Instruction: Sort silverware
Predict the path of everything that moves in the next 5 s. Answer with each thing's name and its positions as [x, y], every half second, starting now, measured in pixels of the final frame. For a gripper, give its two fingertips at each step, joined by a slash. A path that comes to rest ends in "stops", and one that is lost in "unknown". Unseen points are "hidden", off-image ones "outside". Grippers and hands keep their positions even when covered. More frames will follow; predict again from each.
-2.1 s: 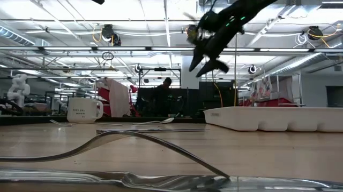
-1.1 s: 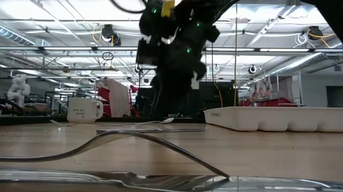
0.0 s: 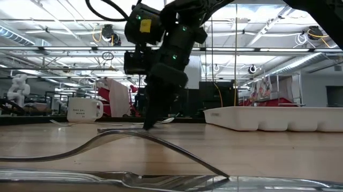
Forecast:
silver table knife: [151, 129] [157, 91] [212, 79] [264, 73] [292, 85] [281, 99] [272, 109] hidden hidden hidden hidden
robot's left gripper: outside outside outside outside outside outside outside outside outside outside [93, 2]/[94, 1]
robot's right gripper: [145, 126]/[145, 126] [153, 99]/[153, 99] [210, 81]/[210, 81] [277, 69]/[277, 69] [294, 89]/[294, 89] [282, 101]/[282, 101] [273, 115]/[273, 115] [266, 114]/[265, 113] [271, 58]/[270, 59] outside outside

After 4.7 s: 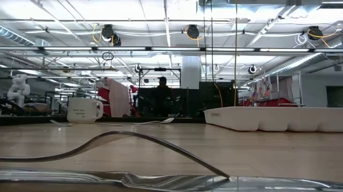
silver fork: hidden hidden hidden hidden hidden hidden hidden [242, 90] [245, 102] [249, 113] hidden
robot's left gripper: outside [93, 2]/[94, 2] [94, 3]/[94, 2] [95, 6]/[95, 5] stops
robot's right gripper: outside outside outside outside outside outside [275, 86]/[275, 86] [237, 90]/[237, 90] [238, 102]/[238, 102] [245, 119]/[245, 119] [242, 120]/[248, 121]

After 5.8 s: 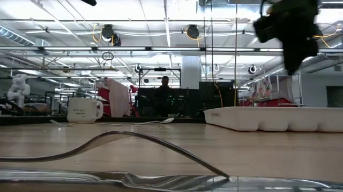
robot's left gripper: [97, 6]/[97, 6] [97, 6]/[98, 5] [97, 6]/[98, 5] [90, 13]/[91, 12] [100, 13]/[100, 12] [75, 27]/[73, 25] [109, 53]/[107, 52] [131, 29]/[131, 26] [131, 39]/[121, 6] [102, 84]/[80, 59] [90, 109]/[59, 92]
robot's right gripper: [283, 71]/[287, 76] outside outside outside [304, 59]/[294, 77] outside outside outside outside outside outside

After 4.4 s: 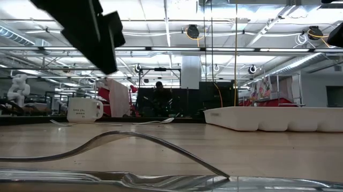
silver fork: [102, 147] [101, 148] [100, 148] [96, 146] [88, 131] [90, 72] [112, 32] [128, 20] [145, 9] [154, 9] [156, 12]
silver table knife: [161, 181] [160, 181] [159, 181] [160, 182] [152, 180] [107, 171] stops
robot's left gripper: [105, 70]/[84, 42] [90, 108]/[59, 89] [107, 115]/[77, 97] [98, 172]/[58, 182] [95, 173]/[94, 174] [140, 78]/[140, 78] [135, 38]/[135, 38] [148, 22]/[148, 23] [158, 16]/[158, 16] [170, 15]/[169, 16] [170, 19]/[170, 20]
robot's right gripper: outside outside outside outside outside [261, 39]/[272, 58] outside/[211, 13] outside/[191, 4] outside/[189, 15] [184, 6]/[186, 12] [185, 9]/[186, 10]

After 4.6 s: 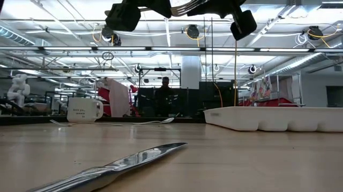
silver fork: [155, 9] [157, 13] [158, 16] [177, 33] [219, 57] [258, 69] [258, 78] [256, 86] [246, 90] [247, 104] hidden
robot's left gripper: [170, 16]/[170, 17] [170, 19]/[170, 20] [171, 22]/[168, 30] [166, 16]/[161, 28] [128, 14]/[124, 20] [126, 13]/[121, 18] [124, 5]/[123, 8] outside [98, 21]/[103, 16] [97, 27]/[103, 21] [97, 27]/[102, 22]
robot's right gripper: [185, 8]/[186, 11] [185, 9]/[185, 9] [186, 10]/[186, 10] [192, 31]/[192, 31] [220, 53]/[221, 53] [258, 59]/[258, 59] [248, 60]/[248, 60] [244, 69]/[244, 69] [233, 77]/[233, 77] [239, 99]/[239, 99] [232, 108]/[231, 109]

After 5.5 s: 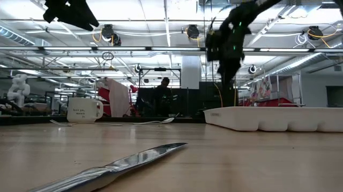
silver table knife: hidden hidden hidden hidden hidden hidden hidden hidden [258, 102] [192, 135] [191, 135]
robot's left gripper: [94, 31]/[100, 26] [100, 35]/[105, 31] [107, 33]/[113, 27] [110, 30]/[115, 23] [110, 30]/[116, 23] [110, 30]/[116, 23] [108, 31]/[114, 25] [108, 31]/[114, 26] [105, 34]/[110, 30] [102, 36]/[107, 34] [97, 41]/[101, 41]
robot's right gripper: [225, 89]/[223, 92] [277, 35]/[270, 49] outside outside outside outside outside outside [246, 68]/[246, 69] [194, 81]/[194, 81] [168, 121]/[180, 124]

